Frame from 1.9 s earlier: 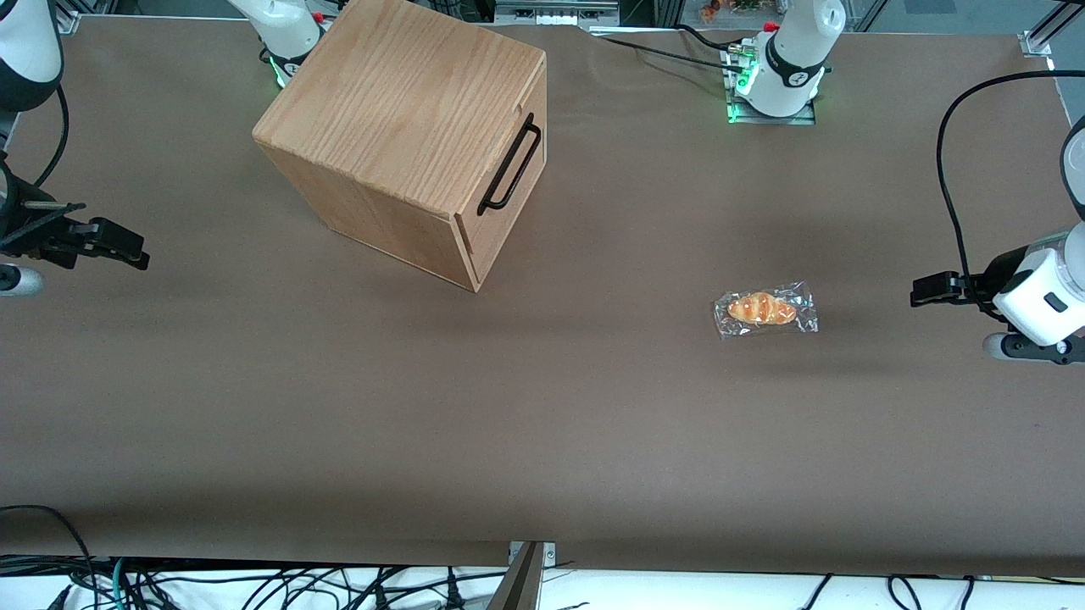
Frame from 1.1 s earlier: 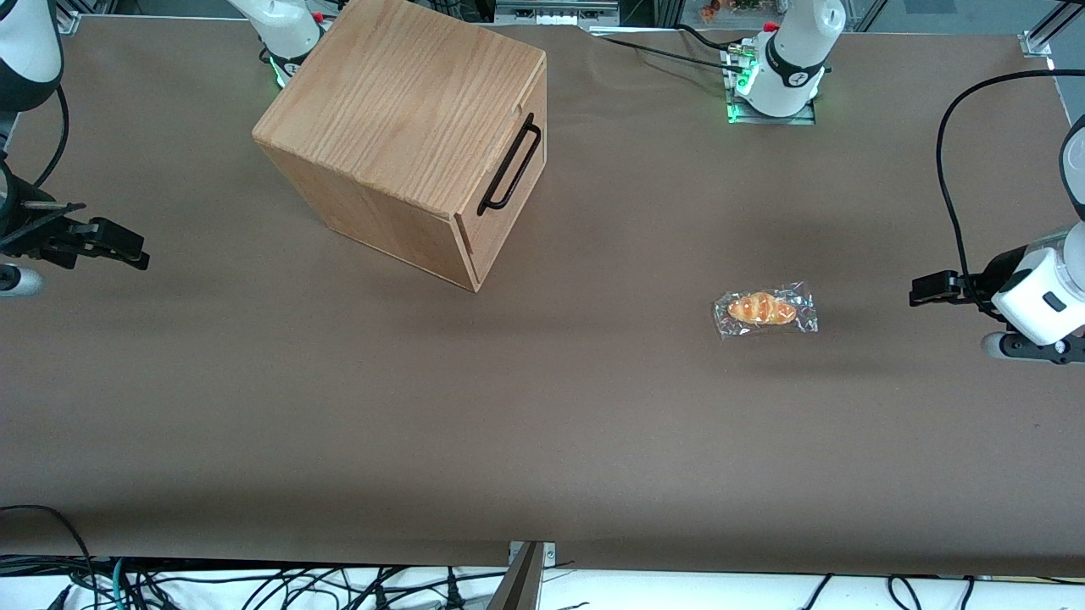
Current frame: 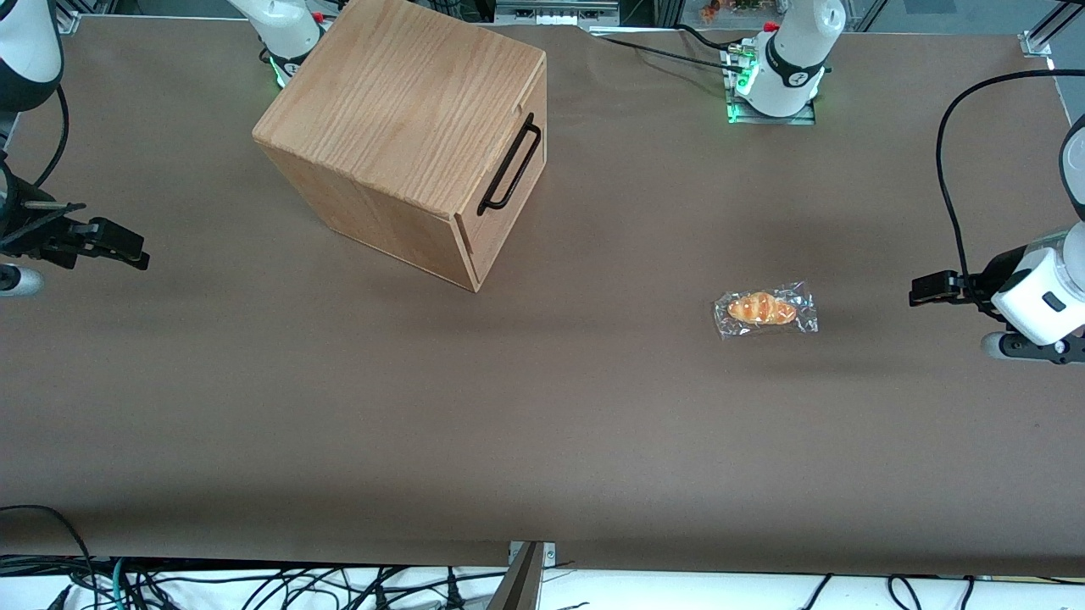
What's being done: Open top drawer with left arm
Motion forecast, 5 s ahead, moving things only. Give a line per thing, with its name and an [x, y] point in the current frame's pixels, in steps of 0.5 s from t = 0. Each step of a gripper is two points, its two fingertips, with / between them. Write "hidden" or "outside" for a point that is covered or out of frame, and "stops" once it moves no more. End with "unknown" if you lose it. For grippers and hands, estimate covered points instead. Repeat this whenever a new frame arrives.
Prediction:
gripper: [914, 300]/[979, 304] [910, 300]/[974, 305] [857, 291]/[917, 302] [801, 277]/[860, 290] [725, 252]/[784, 264] [671, 226]/[729, 239] [611, 209]/[668, 223] [562, 198]/[617, 212] [535, 190]/[589, 205] [521, 190]/[573, 205] [514, 184]/[564, 200]

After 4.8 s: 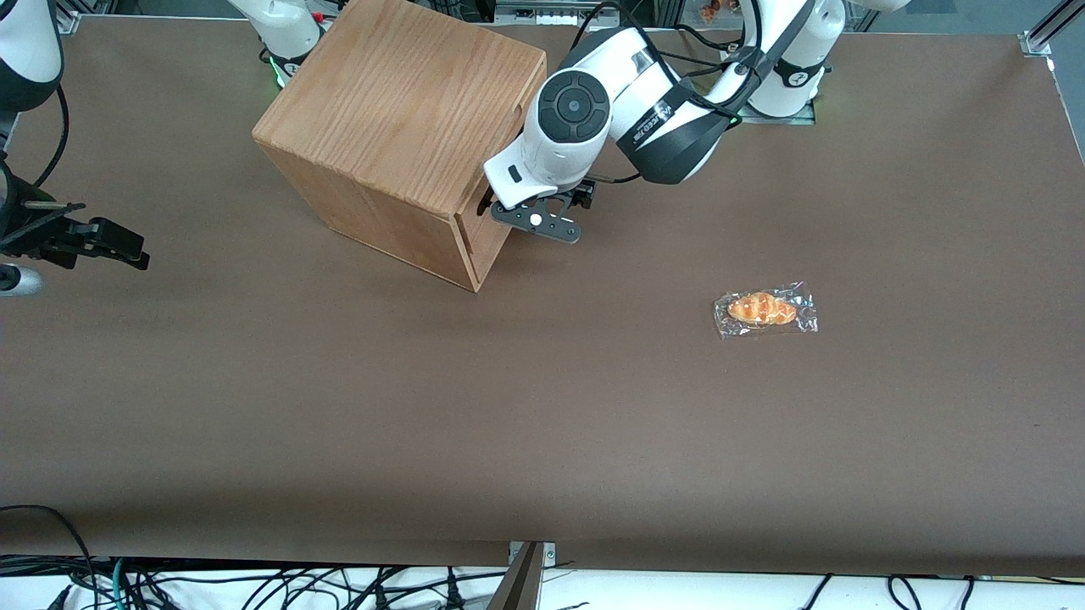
wooden top drawer with black handle: [434, 132] [434, 132] [434, 132] [434, 132] [434, 132] [434, 132] [436, 133] [444, 136] [455, 141] [465, 146] [475, 150]
gripper: [515, 185]/[566, 201] [509, 179]/[559, 196] [508, 179]/[557, 196] [508, 181]/[557, 197] [509, 183]/[557, 199] [510, 184]/[558, 200] [511, 185]/[559, 201] [523, 192]/[572, 206] [530, 195]/[579, 209] [546, 201]/[595, 215] [551, 204]/[601, 217]

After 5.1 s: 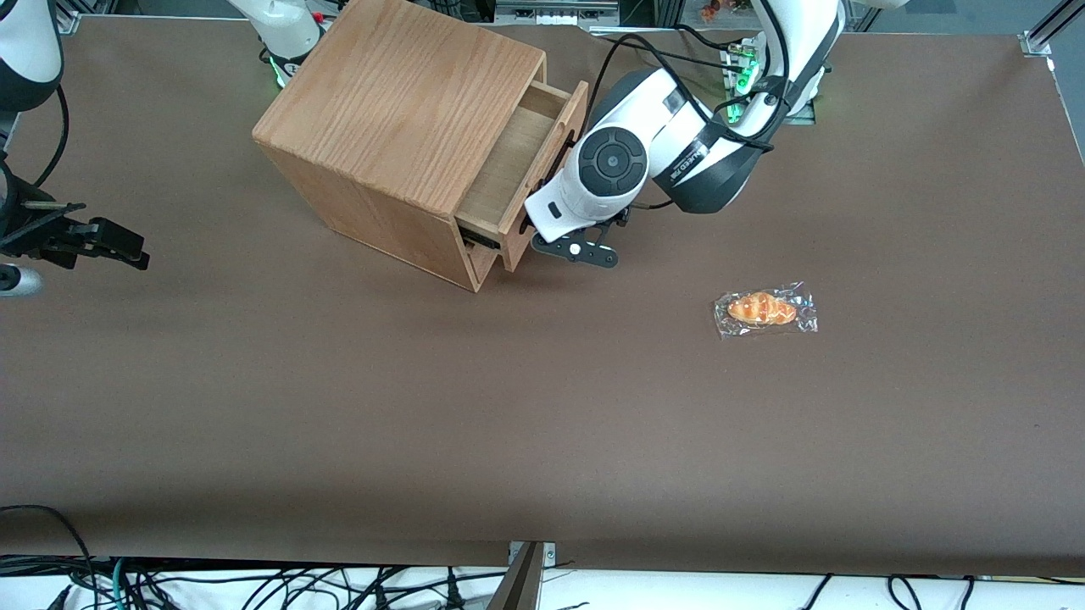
wooden top drawer with black handle: [476, 151] [485, 154] [493, 158] [504, 163] [516, 168] [527, 173] stops
gripper: [552, 204]/[601, 217] [565, 211]/[615, 225] [572, 215]/[623, 227] [580, 220]/[630, 233] [588, 226]/[638, 239] [601, 235]/[652, 247] [607, 237]/[658, 249] [615, 237]/[667, 248] [655, 237]/[709, 244] [725, 253]/[782, 254] [817, 276]/[875, 269]

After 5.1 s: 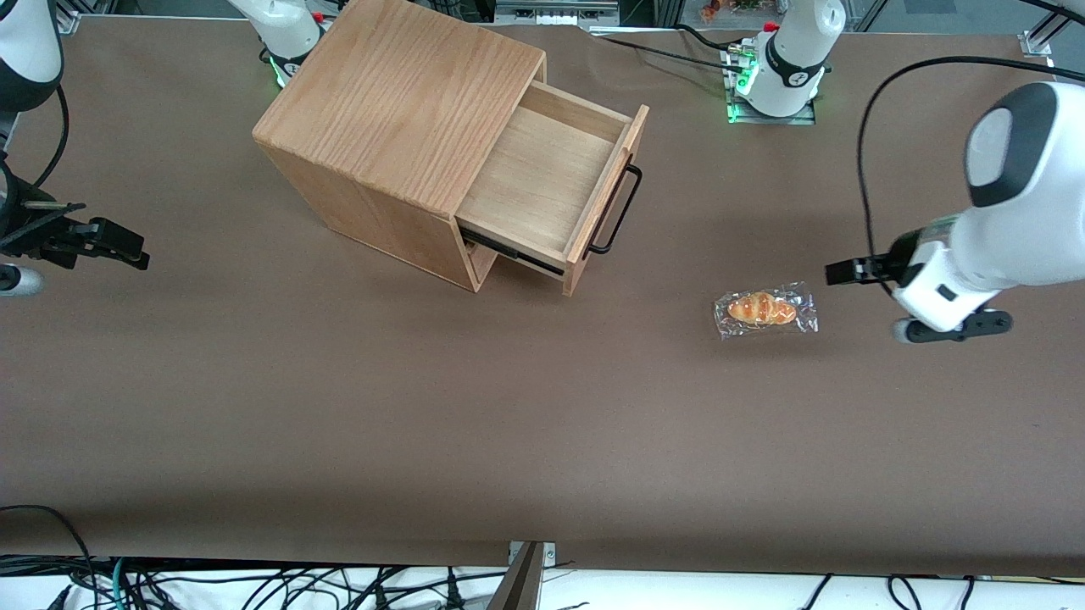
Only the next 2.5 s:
gripper: [829, 278]/[888, 272] [890, 299]/[950, 298] [926, 313]/[990, 314] [935, 313]/[999, 314] [922, 311]/[985, 313] [917, 304]/[980, 306]

